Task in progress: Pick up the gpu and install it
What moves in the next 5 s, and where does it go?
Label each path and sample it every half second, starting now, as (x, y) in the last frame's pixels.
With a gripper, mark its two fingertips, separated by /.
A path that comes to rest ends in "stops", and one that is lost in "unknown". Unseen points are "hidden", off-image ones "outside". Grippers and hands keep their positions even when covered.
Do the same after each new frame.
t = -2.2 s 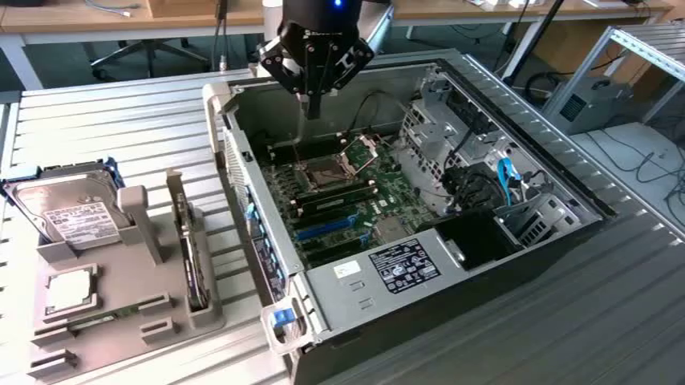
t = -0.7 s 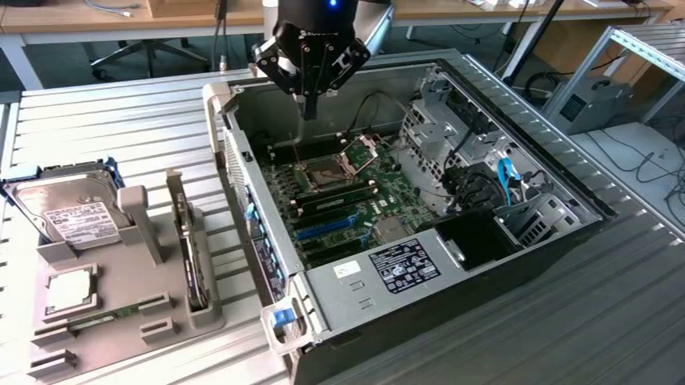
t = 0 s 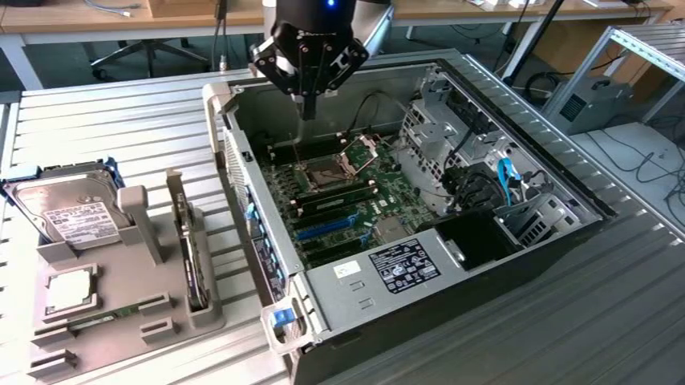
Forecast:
gripper: (369, 114)/(369, 115) (368, 115)/(367, 115) (367, 115)/(366, 115) (365, 115)/(365, 115) (364, 115)/(364, 115) (363, 115)/(363, 115) (361, 115)/(361, 115) (359, 115)/(359, 115) stops

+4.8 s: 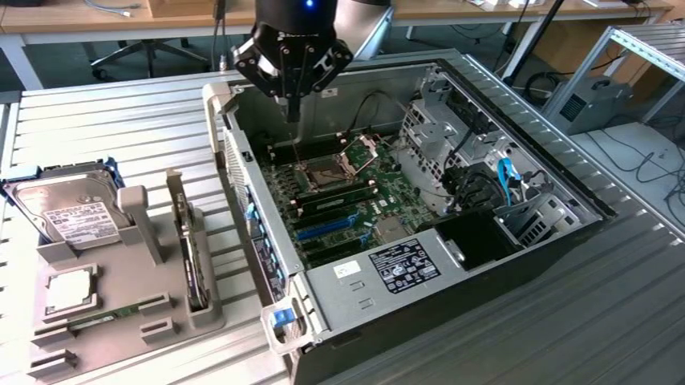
gripper: (355, 116)/(355, 116) (353, 116)/(353, 116) (351, 116)/(351, 116) (349, 116)/(349, 116) (347, 117)/(346, 117) (345, 117)/(345, 117) (343, 117)/(343, 117) (341, 117)/(341, 117) (339, 117)/(339, 117) stops

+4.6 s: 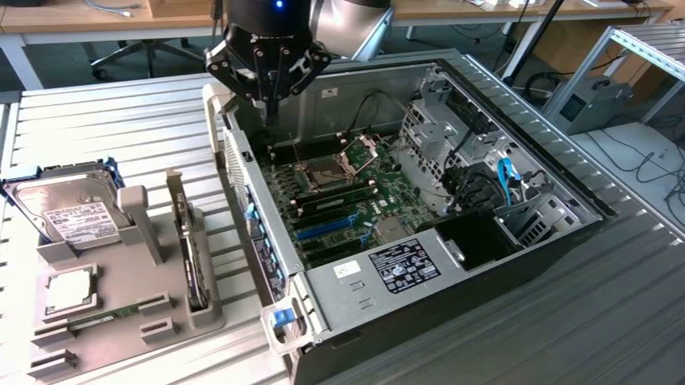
gripper: (337, 118)/(336, 118) (334, 118)/(334, 118) (332, 118)/(332, 118) (330, 118)/(329, 118) (327, 118)/(327, 118) (325, 119)/(324, 119) (323, 119)/(322, 119) stops

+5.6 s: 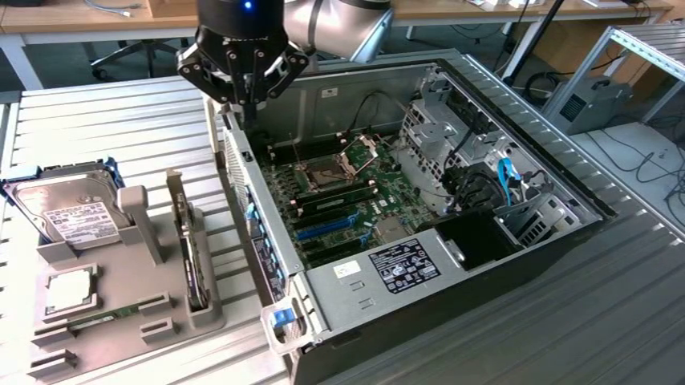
gripper: (318, 119)/(317, 119) (314, 120)/(314, 120) (310, 120)/(310, 120) (306, 121)/(306, 121) (302, 121)/(302, 121) (299, 121)/(298, 121) (295, 122)/(295, 122) (292, 122)/(291, 122) (289, 122)/(288, 122) (285, 123)/(284, 123) (281, 123)/(281, 123)

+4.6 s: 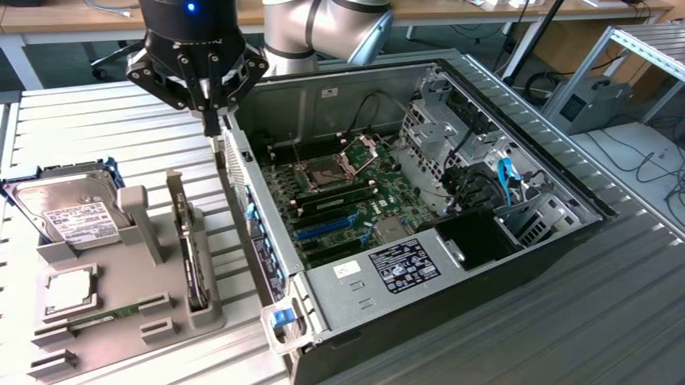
gripper: (284, 123)/(284, 123) (280, 123)/(280, 123) (276, 123)/(275, 123) (272, 124)/(271, 124) (268, 124)/(268, 124) (263, 125)/(262, 125) (257, 125)/(257, 125) (253, 126)/(253, 126) (247, 126)/(247, 126) (243, 127)/(242, 127) (237, 127)/(237, 127)

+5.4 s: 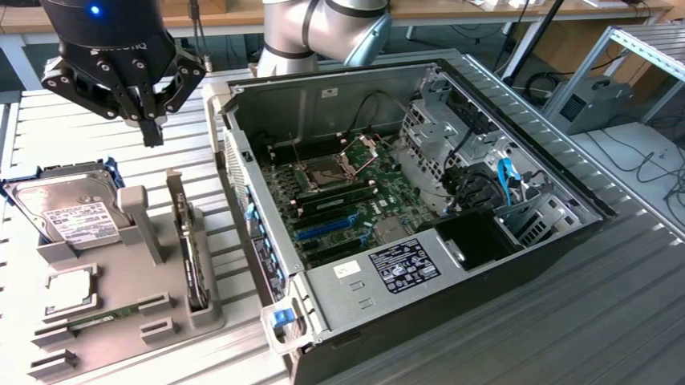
gripper: (233, 128)/(233, 128) (229, 128)/(228, 128) (223, 129)/(222, 129) (222, 129)/(222, 129) (222, 129)/(222, 129) (223, 131)/(222, 131) (223, 134)/(222, 134) (224, 138)/(223, 138) (224, 144)/(224, 144) stops

